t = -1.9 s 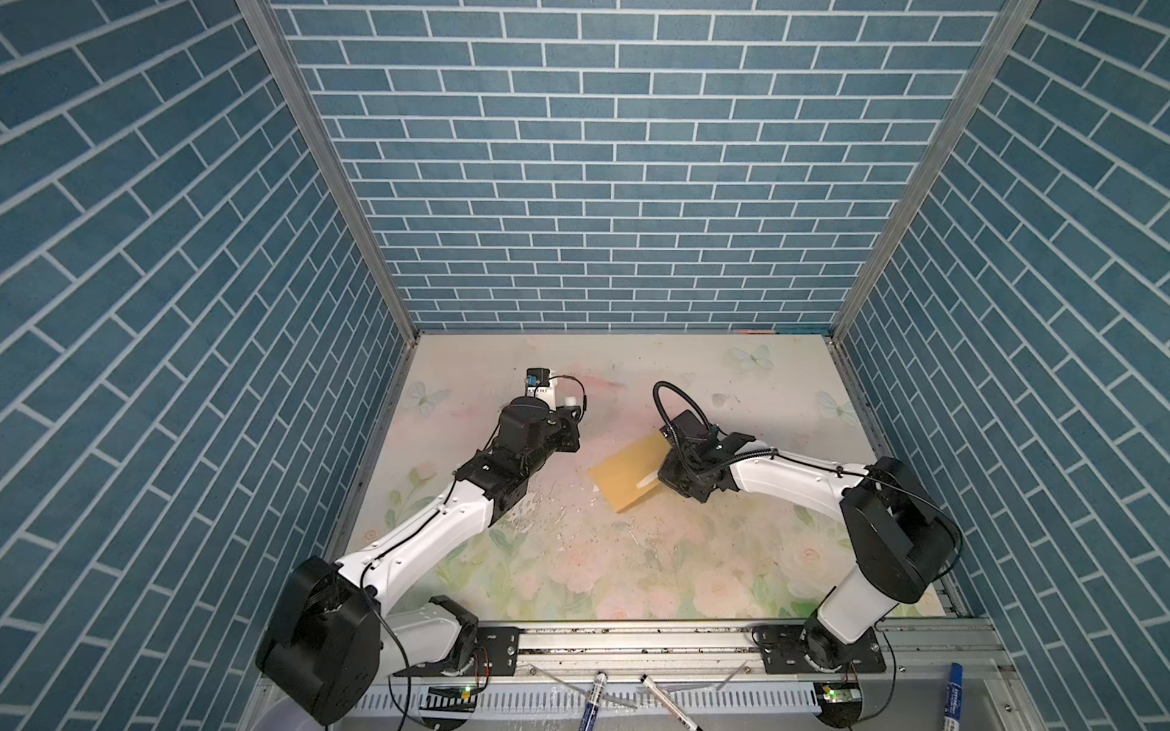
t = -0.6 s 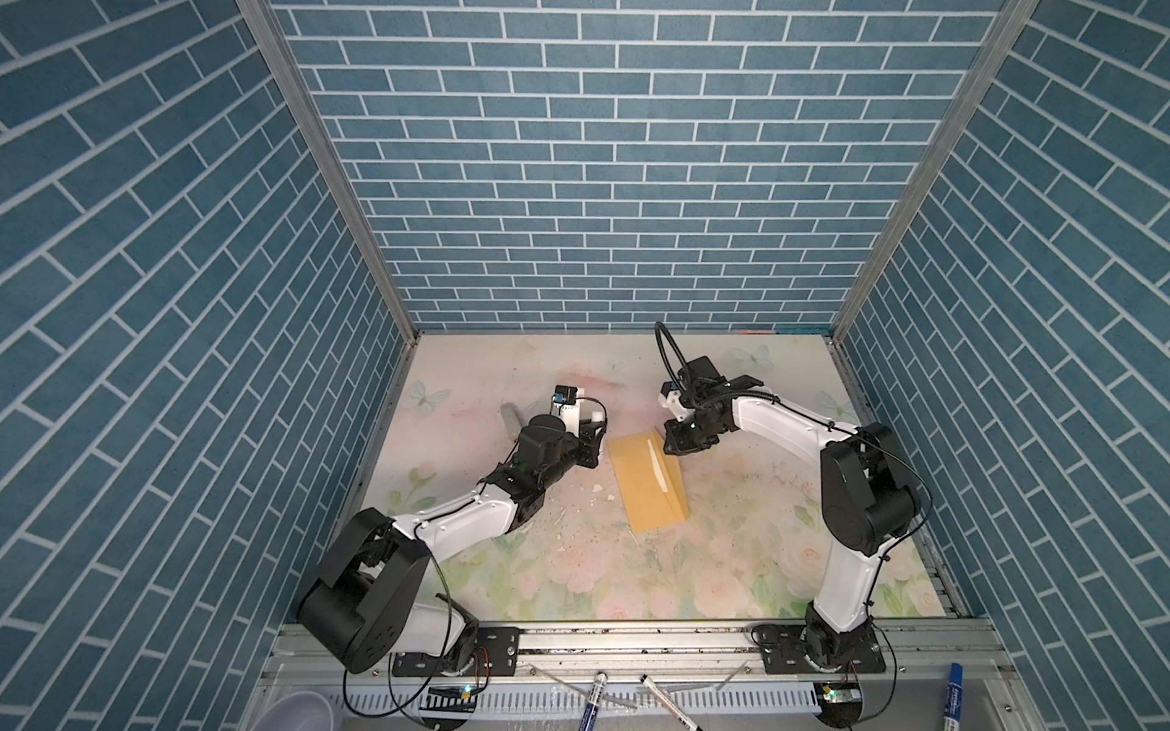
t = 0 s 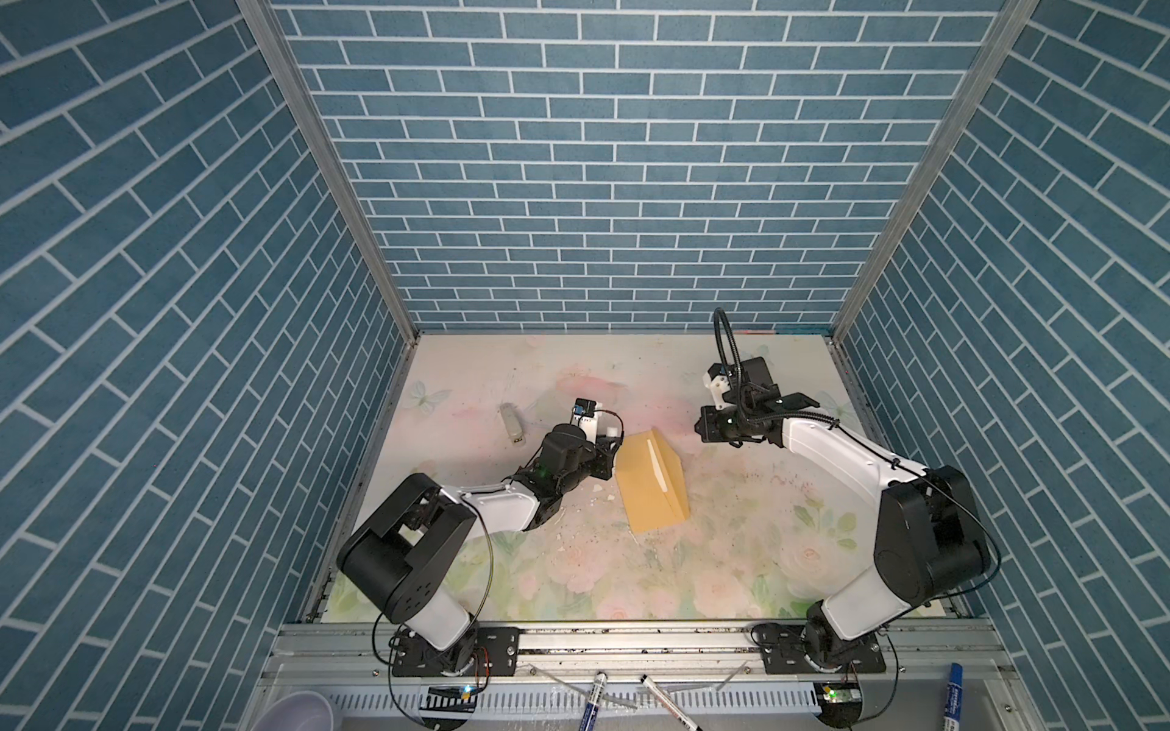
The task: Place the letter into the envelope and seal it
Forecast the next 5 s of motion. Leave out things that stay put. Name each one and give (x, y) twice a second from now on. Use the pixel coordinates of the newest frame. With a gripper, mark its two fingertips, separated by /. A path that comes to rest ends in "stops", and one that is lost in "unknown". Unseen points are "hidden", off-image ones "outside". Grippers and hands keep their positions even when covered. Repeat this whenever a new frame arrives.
robot's right gripper: (695, 428)/(698, 428) (683, 449)/(684, 449) (665, 455)/(665, 455) (654, 467)/(655, 467) (649, 474)/(650, 474) (641, 476)/(641, 476) (641, 478)/(642, 478) (646, 485)/(647, 485) (657, 498)/(658, 498) stops

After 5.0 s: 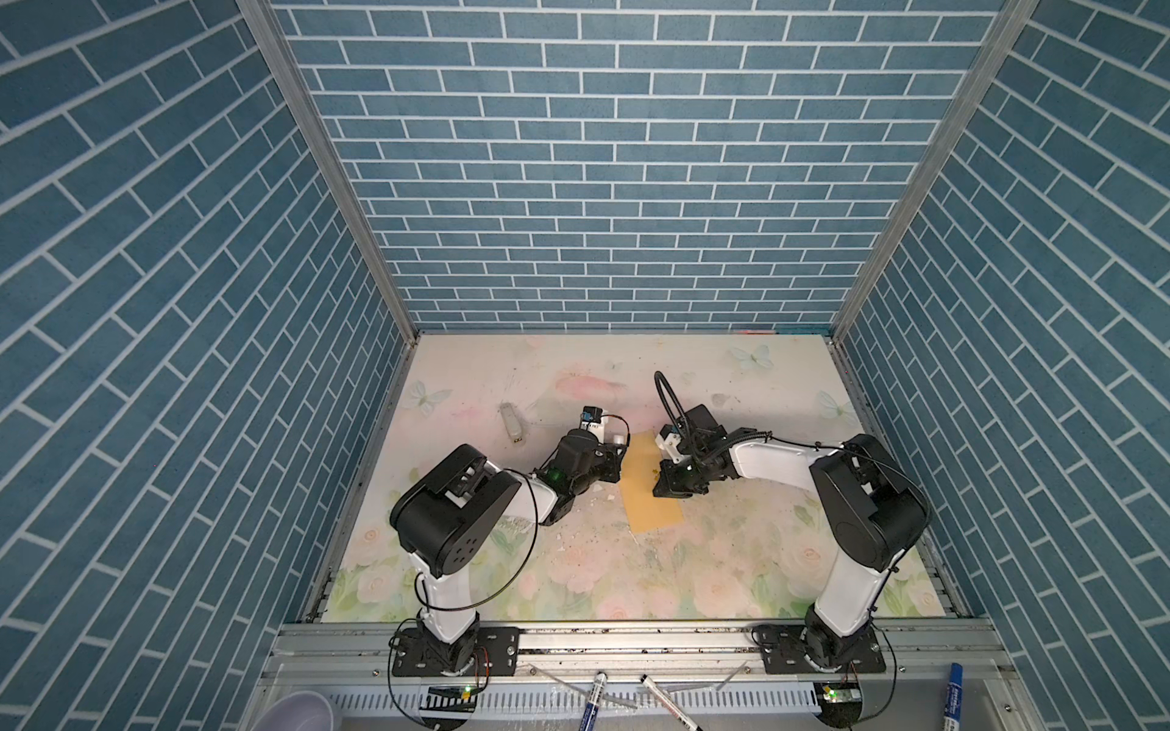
robot's right gripper: (654, 495)/(655, 495) (650, 475)/(651, 475) (641, 467)/(642, 467) (641, 472)/(641, 472) (640, 478)/(640, 478) (645, 484)/(646, 484) (647, 466)/(648, 466) (648, 483)/(649, 483) (649, 486)/(649, 486) (652, 489)/(653, 489) (665, 506)/(666, 506)

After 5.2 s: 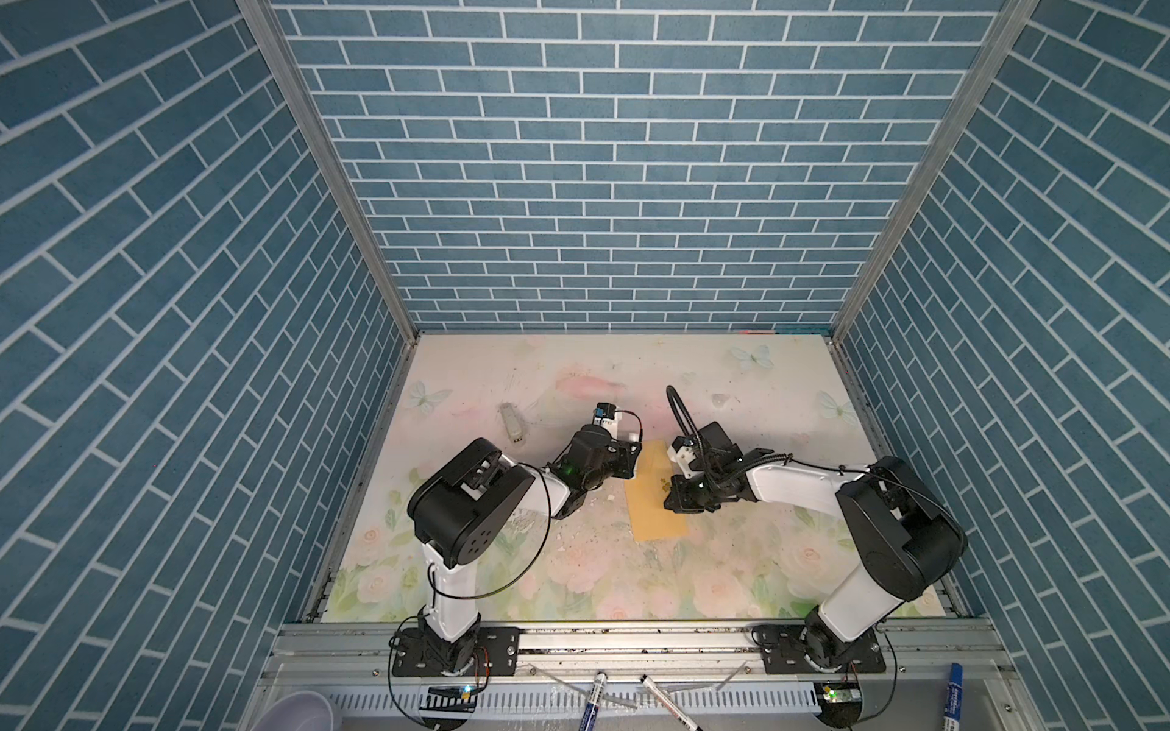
white glue stick: (633, 451) (633, 451) (633, 451) (633, 451) (633, 450) (636, 433) (636, 406) (634, 393) stops
robot's left gripper: (632, 445)/(641, 446) (632, 444)/(641, 445) (632, 444)/(641, 445) (632, 444)/(641, 445) (632, 444)/(641, 445) (635, 417)/(644, 419) (632, 385)/(640, 387) stops
robot's right gripper: (666, 507)/(666, 507) (657, 494)/(658, 494) (651, 483)/(651, 483) (655, 467)/(655, 467) (656, 457)/(656, 457) (661, 421)/(667, 421) (655, 422)/(677, 411) (643, 421)/(648, 412) (638, 410)/(641, 403) stops

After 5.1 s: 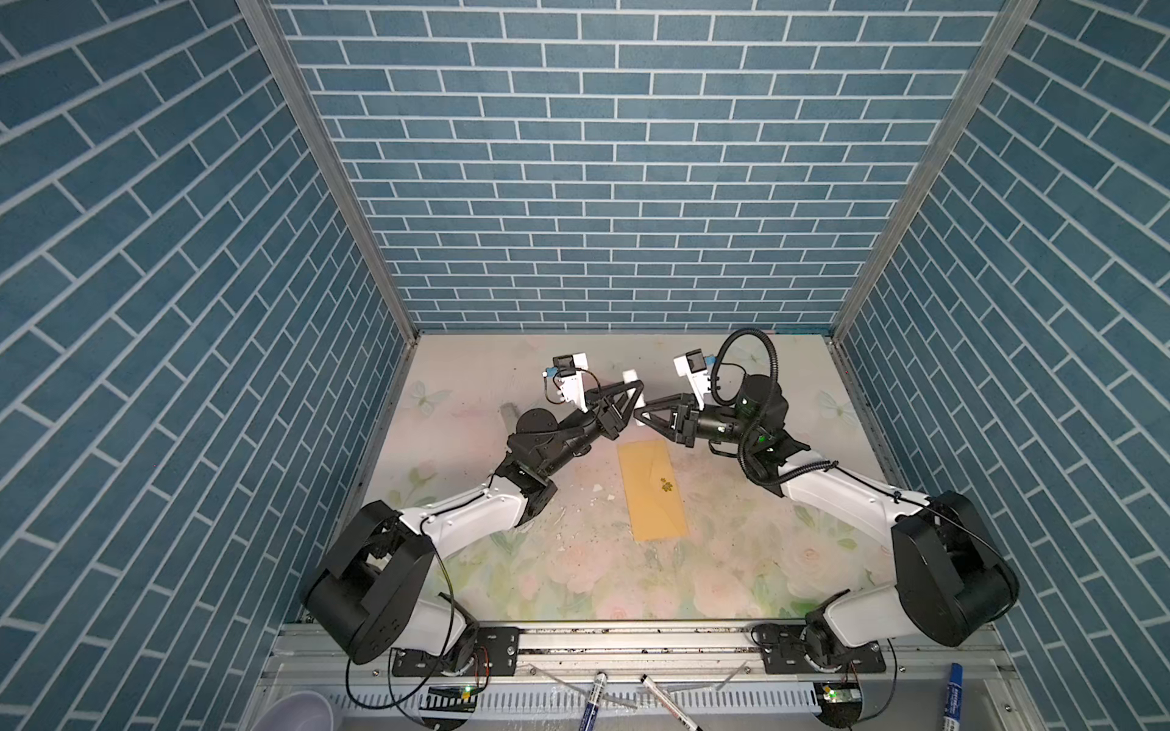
robot's right gripper: (634, 413)/(636, 409) (635, 417)/(636, 413) (635, 418)/(637, 413) (640, 422)/(645, 411) (634, 423)/(636, 415) (633, 420)/(634, 417) (633, 421)/(640, 416) (630, 411)/(640, 404) (640, 414)/(668, 393) (640, 426)/(649, 415) (636, 421)/(639, 415)

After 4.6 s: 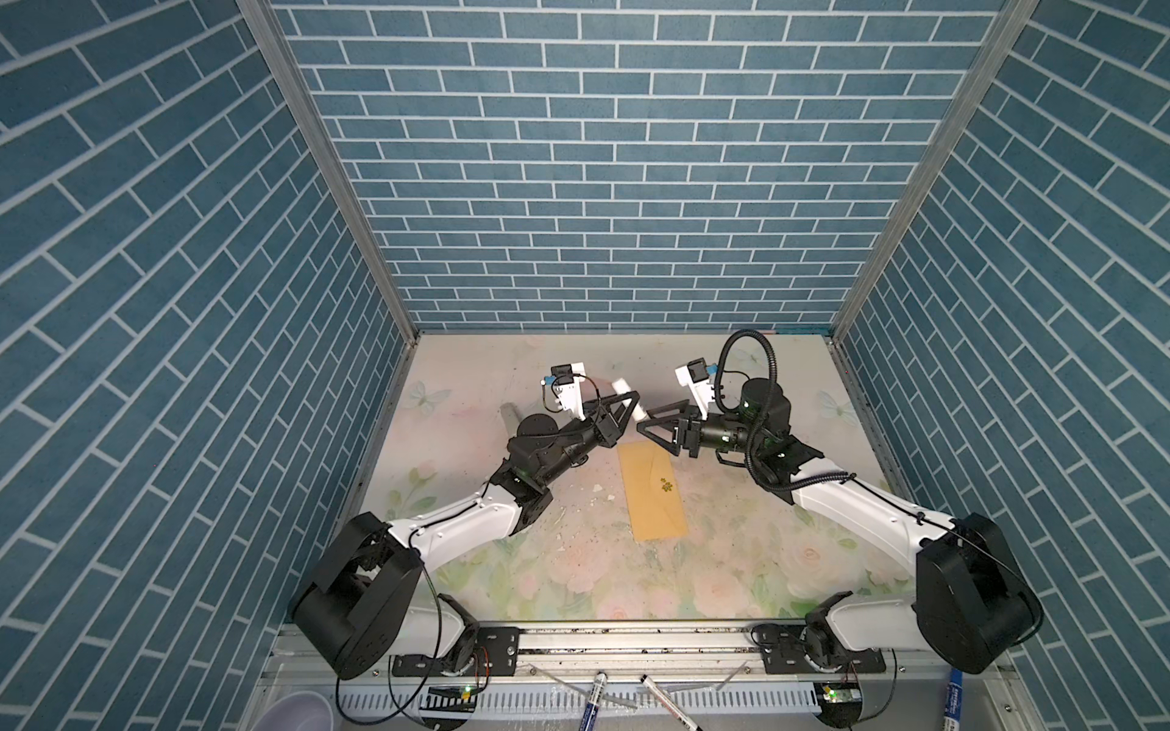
robot's right gripper: (639, 425)/(646, 415) (636, 422)/(638, 416) (637, 420)/(639, 416) (626, 413)/(637, 407) (631, 415)/(654, 398) (639, 428)/(647, 417) (641, 421)/(643, 417) (637, 422)/(644, 417) (633, 412)/(643, 405) (649, 421)/(668, 405) (646, 423)/(650, 416)

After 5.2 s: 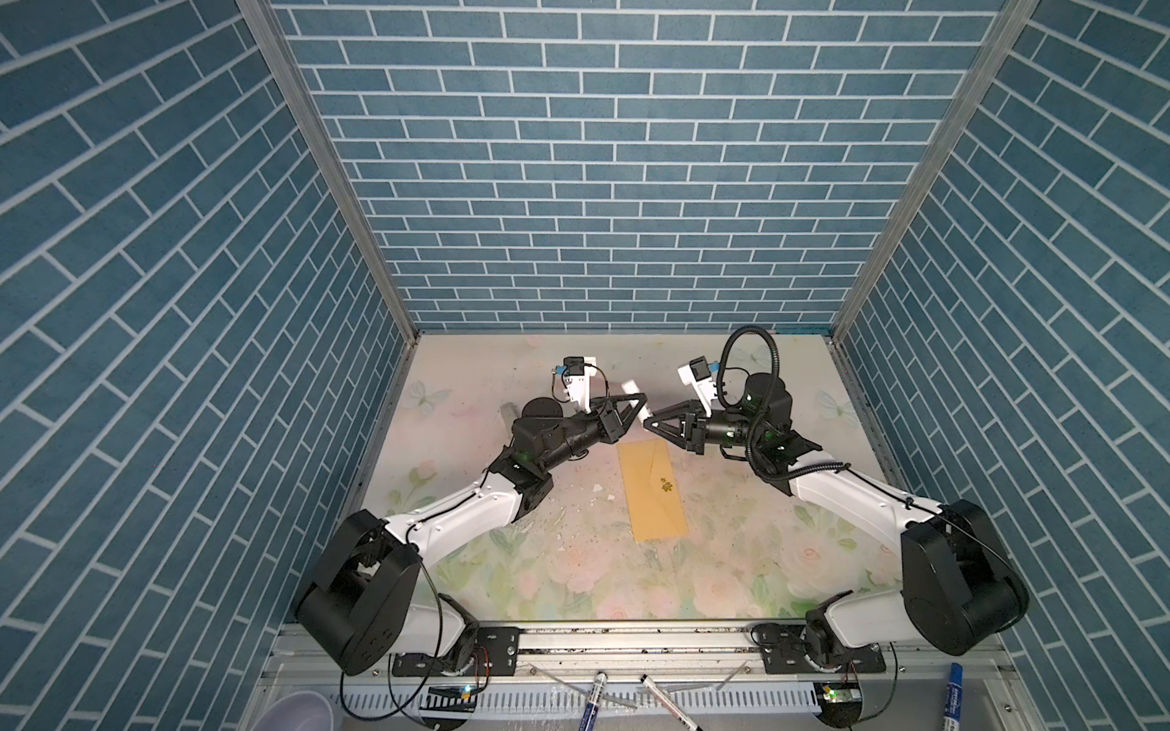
robot's right gripper: (646, 422)/(647, 418) (646, 420)/(649, 416) (640, 418)/(649, 412) (633, 413)/(642, 406) (651, 420)/(670, 404) (646, 422)/(649, 418) (646, 420)/(648, 417) (636, 415)/(645, 409) (629, 413)/(644, 402) (641, 424)/(654, 410) (639, 424)/(642, 419)

